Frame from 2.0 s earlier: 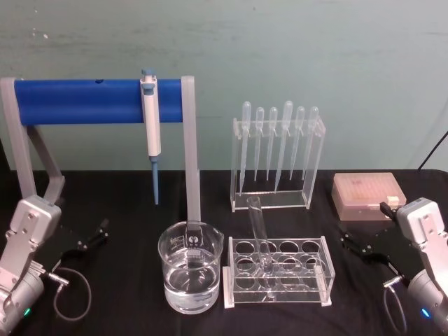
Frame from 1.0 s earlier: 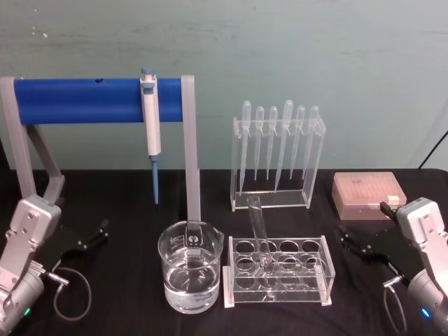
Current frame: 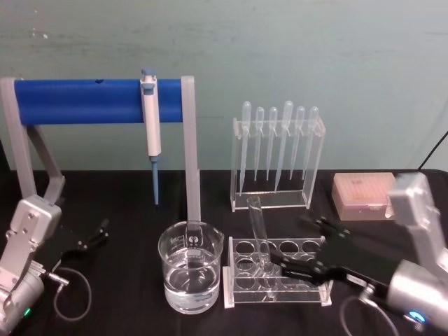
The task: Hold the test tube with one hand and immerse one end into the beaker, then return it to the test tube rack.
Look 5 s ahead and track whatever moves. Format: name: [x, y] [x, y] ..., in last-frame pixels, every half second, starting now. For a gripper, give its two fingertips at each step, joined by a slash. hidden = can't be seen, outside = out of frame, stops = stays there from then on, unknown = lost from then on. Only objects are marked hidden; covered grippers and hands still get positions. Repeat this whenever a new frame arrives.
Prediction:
glass test tube: [262, 244] [262, 244] [264, 239] [272, 215] [280, 191] [284, 182] stops
robot's right gripper: [272, 255]/[300, 222] [242, 237]/[269, 205] [243, 233]/[259, 214] [250, 221]/[257, 213] [268, 173]/[276, 166] [274, 160]/[283, 153] stops

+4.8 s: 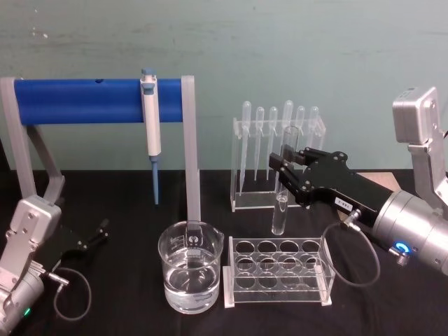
glass test tube: [285, 181] [285, 181] [236, 180] [201, 195] [186, 220] [186, 236] [188, 240] stops
robot's right gripper: [274, 160]/[282, 153] [274, 160]/[282, 153] [225, 157]/[234, 150] [176, 172]/[185, 165] [171, 205]/[179, 196] [173, 217]/[181, 209] [175, 224]/[183, 215] stops

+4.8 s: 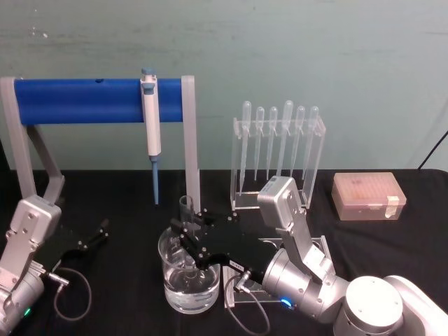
glass test tube: [188, 242] [188, 242] [188, 242] [188, 242] [188, 242] [188, 242] [188, 239] [188, 236] [195, 217] [224, 185] [285, 185]
robot's right gripper: [175, 223]/[183, 215] [176, 223]/[183, 215] [176, 223]/[183, 215] [176, 223]/[183, 215] [176, 223]/[183, 215] [176, 223]/[183, 215] [176, 223]/[183, 215] [176, 223]/[183, 215] [175, 198]/[183, 189] [212, 156]/[221, 147] [275, 165]/[284, 158]

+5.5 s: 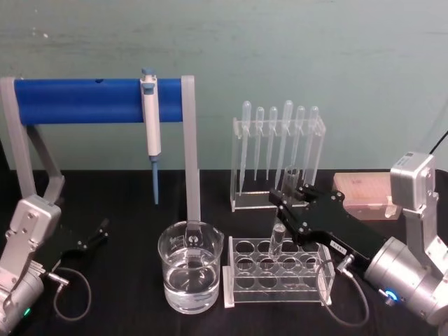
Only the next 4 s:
glass test tube: [283, 213] [277, 222] [272, 235] [270, 246] [273, 245] [276, 245] stops
robot's right gripper: [274, 194]/[282, 187] [267, 203]/[276, 196] [263, 218]/[271, 211] [260, 229]/[268, 222] [315, 233]/[353, 206] [323, 233]/[362, 208] [317, 230]/[356, 208] [333, 219]/[373, 200] [336, 220]/[376, 200]

